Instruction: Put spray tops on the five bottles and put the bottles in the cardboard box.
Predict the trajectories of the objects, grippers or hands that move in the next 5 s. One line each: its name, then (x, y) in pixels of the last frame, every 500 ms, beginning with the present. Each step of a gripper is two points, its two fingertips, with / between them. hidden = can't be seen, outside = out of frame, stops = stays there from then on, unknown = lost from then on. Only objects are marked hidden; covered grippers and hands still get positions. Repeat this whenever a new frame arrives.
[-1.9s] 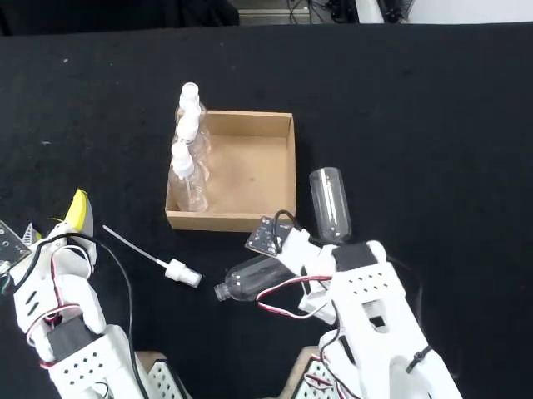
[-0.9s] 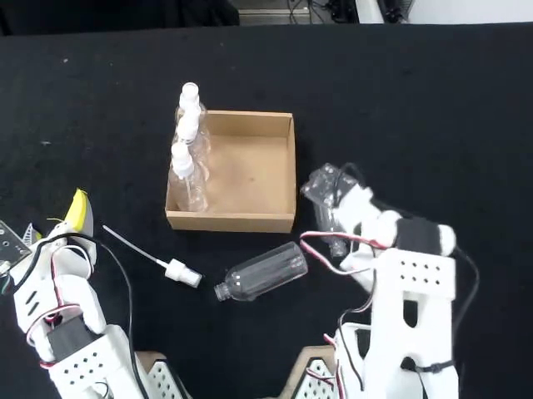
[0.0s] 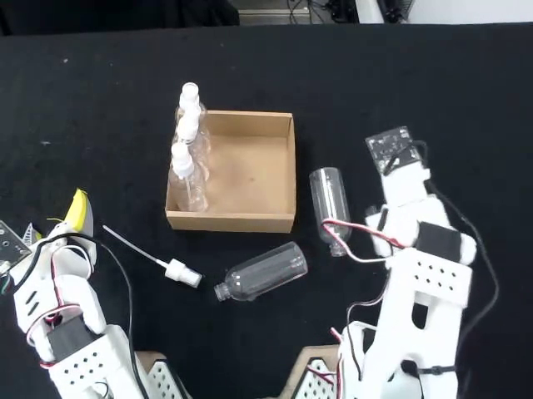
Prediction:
white spray top with tube: hidden (393, 249) (385, 258) (403, 231) (393, 212) (270, 222) (185, 233) (157, 257) (145, 286) (150, 292) (150, 292)
left gripper: (32, 223)/(79, 190) (32, 223)/(79, 190) (33, 221)/(82, 189) (34, 221)/(82, 188) (31, 221)/(79, 188) (17, 226)/(65, 190) (9, 230)/(54, 190) stops
right gripper: (388, 259)/(417, 248) (396, 268)/(414, 259) (387, 278)/(406, 271) (408, 256)/(427, 247) (402, 240)/(422, 230) (290, 251)/(305, 236) (207, 265)/(221, 249) (172, 289)/(188, 274) (191, 304)/(201, 279) (246, 295)/(247, 258) (254, 294)/(250, 257)

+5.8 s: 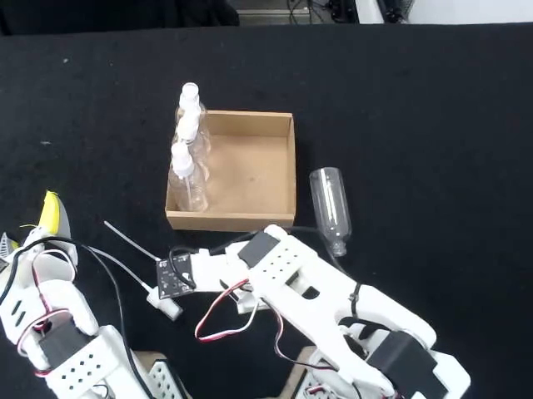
clear plastic bottle: hidden hidden (281, 263) (343, 233) hidden hidden (446, 270) (436, 269) hidden hidden hidden
right gripper: (266, 293)/(256, 257) (264, 290)/(259, 257) (272, 279)/(288, 249) (352, 247)/(383, 233) (445, 264)/(477, 264) (444, 271)/(476, 267) (435, 274)/(464, 261) (425, 274)/(454, 257) (422, 270)/(454, 257) (424, 265)/(460, 259) (427, 259)/(463, 261)

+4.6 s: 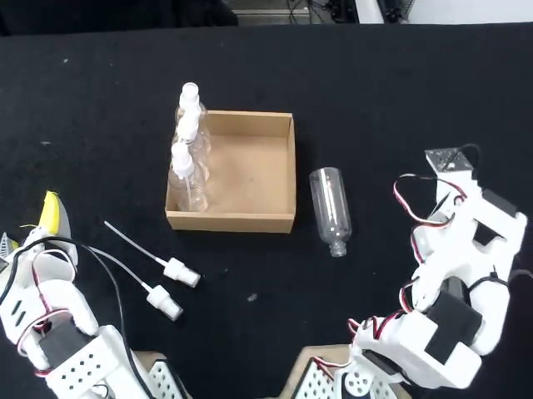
clear plastic bottle: hidden hidden hidden hidden (407, 178) (335, 163) (333, 177) (333, 177) (333, 177) (341, 178) (348, 179)
left gripper: (5, 232)/(48, 191) (5, 232)/(48, 191) (5, 232)/(48, 191) (13, 227)/(59, 189) (32, 214)/(84, 184) (51, 210)/(106, 192) (90, 234)/(139, 239) (130, 268)/(145, 314) (159, 286)/(163, 329) (162, 289)/(166, 333) (165, 291)/(168, 336)
right gripper: (425, 264)/(461, 259) (428, 258)/(463, 261) (429, 253)/(461, 256) (426, 222)/(461, 226) (396, 168)/(437, 172) (309, 149)/(358, 151) (308, 164)/(356, 165) (308, 164)/(356, 165) (308, 164)/(356, 165) (316, 164)/(364, 166) (325, 164)/(372, 168)

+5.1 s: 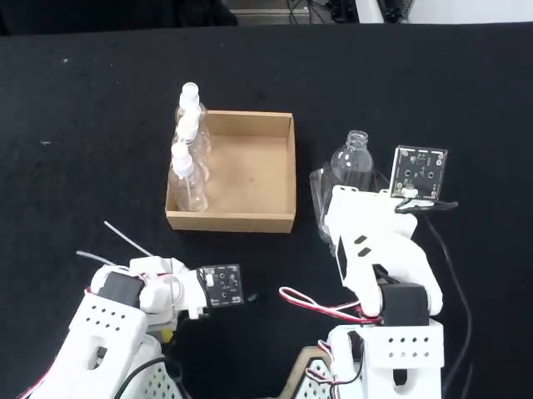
white spray top with tube: (145, 290) (129, 299) (122, 300) hidden hidden hidden hidden hidden hidden (37, 193) (147, 76)
clear plastic bottle: (350, 179) (350, 179) (350, 179) (343, 181) (324, 185) (315, 188) (314, 190) (314, 190) (314, 190) (294, 195) (287, 198)
left gripper: (166, 292)/(168, 337) (161, 293)/(161, 315) (128, 281)/(137, 300) (86, 272)/(104, 286) (69, 285)/(87, 292) (62, 296)/(80, 303) (64, 302)/(82, 309) (45, 291)/(63, 297) (38, 270)/(58, 273) (27, 155)/(55, 151) (132, 53)/(173, 59)
right gripper: (326, 164)/(374, 168) (326, 164)/(374, 168) (326, 164)/(374, 168) (319, 166)/(367, 168) (301, 170)/(348, 169) (291, 173)/(338, 169) (291, 175)/(336, 170) (291, 175)/(336, 170) (291, 175)/(336, 170) (269, 183)/(315, 173) (261, 185)/(309, 175)

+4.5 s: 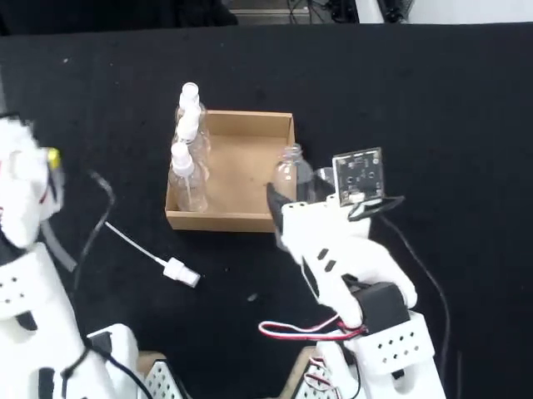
white spray top with tube: (37, 193) (147, 76) (252, 60) (271, 63) (279, 76) (287, 88) (296, 101) (290, 132) (286, 140) stops
left gripper: (27, 155)/(55, 151) (132, 53)/(173, 59) (240, 27)/(285, 45) (260, 31)/(301, 47) (270, 46)/(309, 64) (280, 61)/(317, 81) (291, 76)/(325, 97) (299, 86)/(361, 137) (246, 47)/(296, 74) (235, 41)/(268, 55) (260, 71)/(282, 80)

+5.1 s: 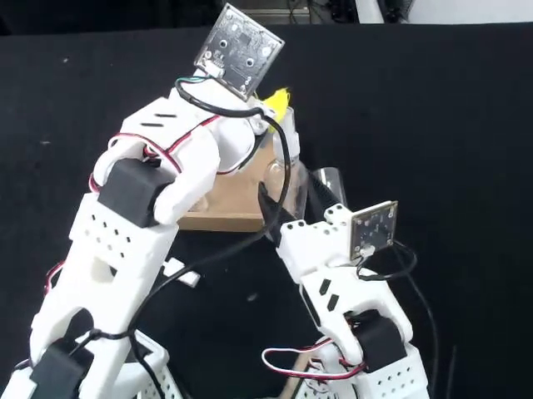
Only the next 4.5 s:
white spray top with tube: (286, 142) (286, 145) (291, 148) (291, 148) (281, 143) (291, 130) (258, 91) (331, 83) (403, 75) (461, 69)
clear plastic bottle: (286, 198) (286, 198) (286, 198) (286, 198) (280, 191) (284, 177) (267, 141) (328, 132) (388, 122) (436, 115)
left gripper: (268, 80)/(287, 89) (277, 94)/(297, 104) (287, 104)/(319, 119) (287, 103)/(318, 118) (242, 75)/(267, 93) (99, 0)/(133, 2) (53, 0)/(94, 0) (34, 0)/(61, 0) (15, 0)/(27, 0) (0, 0)/(0, 0)
right gripper: (261, 183)/(309, 172) (261, 183)/(309, 172) (261, 184)/(310, 172) (261, 184)/(310, 172) (256, 173)/(303, 163) (259, 155)/(310, 144) (238, 126)/(284, 114) (302, 115)/(347, 112) (365, 104)/(410, 110) (416, 96)/(460, 108)

